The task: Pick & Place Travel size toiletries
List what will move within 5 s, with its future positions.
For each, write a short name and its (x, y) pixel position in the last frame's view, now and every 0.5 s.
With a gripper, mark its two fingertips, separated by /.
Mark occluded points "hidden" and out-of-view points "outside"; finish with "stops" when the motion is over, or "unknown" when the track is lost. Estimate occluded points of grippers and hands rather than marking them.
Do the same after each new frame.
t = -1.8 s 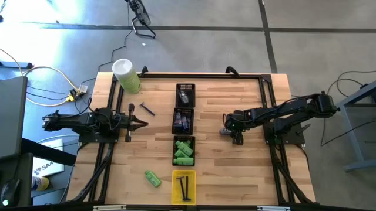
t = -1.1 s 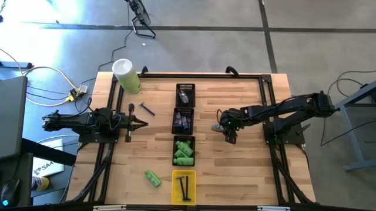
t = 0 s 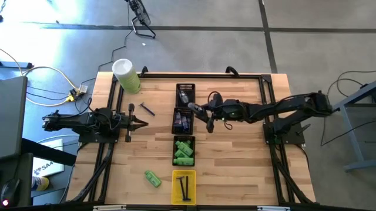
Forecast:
small gray bottle: (197, 109) (180, 105) (180, 99) (183, 97) (184, 99) (184, 102) stops
robot's right gripper: (195, 116)/(198, 108) (179, 111)/(182, 104) (178, 102)/(183, 97) (181, 101)/(186, 97) (180, 101)/(186, 95) (186, 99)/(189, 94) (194, 107)/(195, 107) (213, 109)/(213, 109) (224, 111)/(224, 111) (220, 118)/(220, 118) (222, 114)/(222, 114)

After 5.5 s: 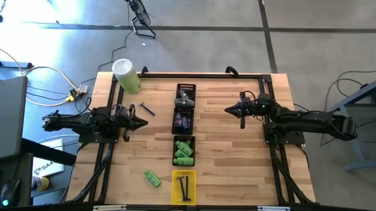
robot's left gripper: (148, 122)/(148, 123) (149, 120)/(149, 121) (152, 115)/(152, 115) (153, 111)/(154, 112) (147, 110)/(148, 111) (143, 109)/(146, 111) (137, 104)/(148, 109) (134, 106)/(145, 110) (135, 104)/(145, 108) (135, 103)/(145, 107) (135, 103)/(143, 106)

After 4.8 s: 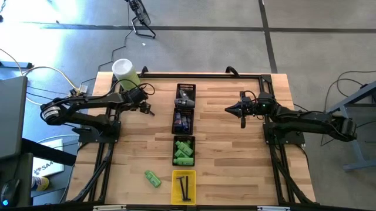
blue disposable razor: (147, 109) (147, 109) (146, 110) (149, 111) (150, 111) (150, 111) (150, 111) (150, 110) (151, 109) (160, 102) (176, 92)
robot's left gripper: (135, 103)/(144, 106) (136, 103)/(143, 106) (138, 104)/(145, 107) (139, 103)/(146, 107) (148, 107)/(151, 114) (148, 109)/(151, 115) (148, 110)/(151, 116) (149, 112)/(150, 115) (151, 111)/(151, 112) (158, 107)/(158, 108) (178, 92)/(178, 92)

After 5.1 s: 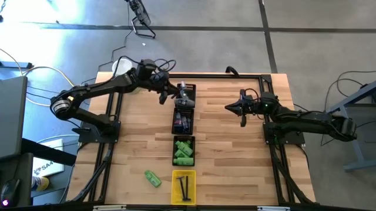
blue disposable razor: (178, 90) (190, 93) (192, 96) (193, 99) (193, 99) (193, 99) (193, 100) (193, 100) (192, 101) (192, 104) (192, 108)
robot's left gripper: (179, 91)/(180, 92) (193, 96)/(192, 97) (196, 97)/(196, 98) (196, 98)/(196, 99) (196, 99)/(196, 100) (196, 100)/(196, 101) (196, 99)/(195, 101) (195, 94)/(195, 101) (181, 89)/(181, 95) (176, 109)/(176, 109) (163, 109)/(163, 109)
robot's right gripper: (224, 107)/(224, 107) (222, 107)/(222, 107) (214, 109)/(214, 109) (202, 109)/(202, 107) (191, 108)/(193, 102) (188, 106)/(189, 102) (188, 105)/(189, 104) (188, 105)/(189, 104) (189, 106)/(189, 105) (188, 109)/(188, 108) (188, 113)/(188, 112)

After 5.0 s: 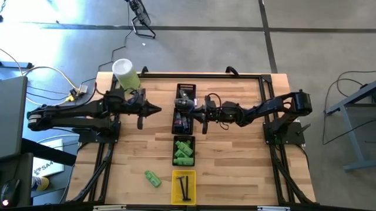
blue disposable razor: (192, 108) (184, 124) (184, 142) (179, 163) (181, 177) (183, 185) stops
robot's left gripper: (162, 109)/(162, 109) (157, 110)/(157, 110) (155, 110)/(155, 110) stops
robot's right gripper: (188, 113)/(188, 112) (181, 129)/(181, 128) (185, 146)/(185, 145) (176, 168)/(177, 167) (184, 188)/(184, 187) (191, 197)/(192, 196) (189, 198)/(193, 193) (188, 190)/(189, 188) (200, 157)/(200, 157) (213, 136)/(213, 136) (225, 124)/(225, 124)

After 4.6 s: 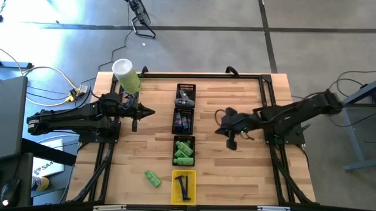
robot's left gripper: (155, 112)/(155, 112) (155, 112)/(155, 112) (155, 112)/(155, 112) (156, 117)/(156, 117) (159, 126)/(159, 126) (159, 144)/(159, 144) (158, 160)/(158, 160) (154, 172)/(154, 172) (155, 167)/(152, 176) (152, 170)/(148, 184) (155, 174)/(151, 187)
robot's right gripper: (216, 133)/(216, 133) (227, 122)/(227, 122) (231, 117)/(231, 117) (228, 116)/(228, 116) (228, 115)/(228, 115) (228, 116)/(228, 116) (228, 115)/(228, 115) (227, 116)/(227, 116) stops

